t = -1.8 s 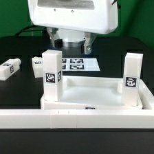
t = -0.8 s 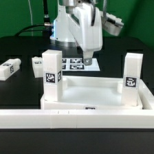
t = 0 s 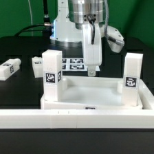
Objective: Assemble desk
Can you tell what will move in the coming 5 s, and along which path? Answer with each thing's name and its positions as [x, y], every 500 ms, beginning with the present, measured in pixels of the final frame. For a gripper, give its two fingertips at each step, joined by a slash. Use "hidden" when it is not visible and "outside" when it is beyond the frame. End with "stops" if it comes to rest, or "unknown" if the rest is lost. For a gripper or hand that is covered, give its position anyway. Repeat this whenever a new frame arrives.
white desk top with two legs: [92, 88] [92, 88] [92, 88] [96, 88] [96, 88] [94, 87] [93, 86] [91, 84] [90, 82] [88, 79] [87, 78]
gripper: [89, 62]/[91, 73] [87, 72]/[89, 84] [86, 78]/[88, 88] [87, 82]/[88, 83] [87, 82]/[88, 83] [79, 80]/[80, 81] [75, 79]/[76, 81] [65, 78]/[66, 79] [58, 79]/[60, 79] [56, 79]/[59, 79] [58, 83]/[60, 83]

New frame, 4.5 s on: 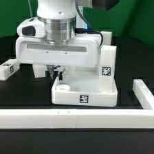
white desk top with two legs: [88, 79] [87, 78] [87, 78] [87, 79] [88, 79] [82, 79] [86, 82] [90, 84] [92, 85] [94, 85] [94, 85]
gripper: [56, 79]/[59, 79] [58, 83]/[60, 83] [56, 83]/[58, 83] [66, 89]/[68, 89] [63, 89]/[65, 89] [68, 92]/[69, 91] [73, 97]/[73, 95] [89, 103]/[89, 101] [102, 108]/[102, 107] [95, 105]/[94, 97] [76, 77]/[77, 63]

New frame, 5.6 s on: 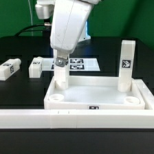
gripper: [61, 63]/[65, 52] [45, 61]/[61, 52] [24, 53]/[50, 48] [10, 50]/[37, 45] [2, 46]/[29, 42] [2, 47]/[30, 44] [5, 49]/[33, 46] [6, 46]/[32, 45] [6, 48]/[33, 47] [13, 50]/[38, 49] [16, 47]/[40, 45]

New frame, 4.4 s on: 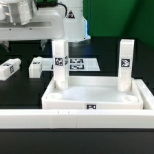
white desk top with two legs: [93, 84] [93, 86] [93, 86] [93, 86] [93, 86] [93, 86] [93, 86] [95, 86] stops
gripper: [12, 51]/[38, 49] [15, 47]/[40, 46] [19, 42]/[43, 40] [18, 46]/[41, 44] [17, 48]/[39, 46] [17, 53]/[39, 52] [18, 53]/[40, 52] [17, 54]/[39, 52] [19, 55]/[41, 54] [19, 56]/[41, 55] [17, 55]/[39, 54]

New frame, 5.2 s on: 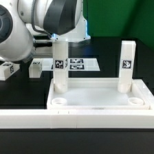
white desk leg: [36, 67] [36, 67] [36, 67] [36, 67] [35, 67] [33, 67] [33, 67] [31, 58] [29, 48] [23, 44] [19, 40]
gripper: [17, 56]/[39, 56] [20, 59]/[41, 58] [20, 59]/[41, 58] [21, 61]/[42, 60] [21, 63]/[42, 62] [26, 63]/[38, 62] [27, 63]/[36, 62] [24, 52]/[33, 51] [23, 44]/[32, 42] [17, 38]/[28, 37] [13, 37]/[24, 36]

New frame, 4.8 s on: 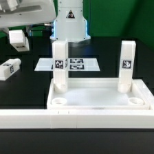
white desk leg: [19, 41] [19, 38] [20, 40] [27, 43] [30, 44] [70, 51] [80, 52] [99, 54] [104, 55] [114, 55] [128, 56]
gripper: [13, 37]/[24, 35] [13, 35]/[25, 33] [13, 35]/[25, 34] [20, 38]/[34, 37] [23, 39]/[37, 38] [58, 46]/[74, 45] [64, 47]/[79, 47] [90, 49]/[105, 49] [100, 50]/[116, 50] [102, 51]/[117, 51] [119, 53]/[134, 52]

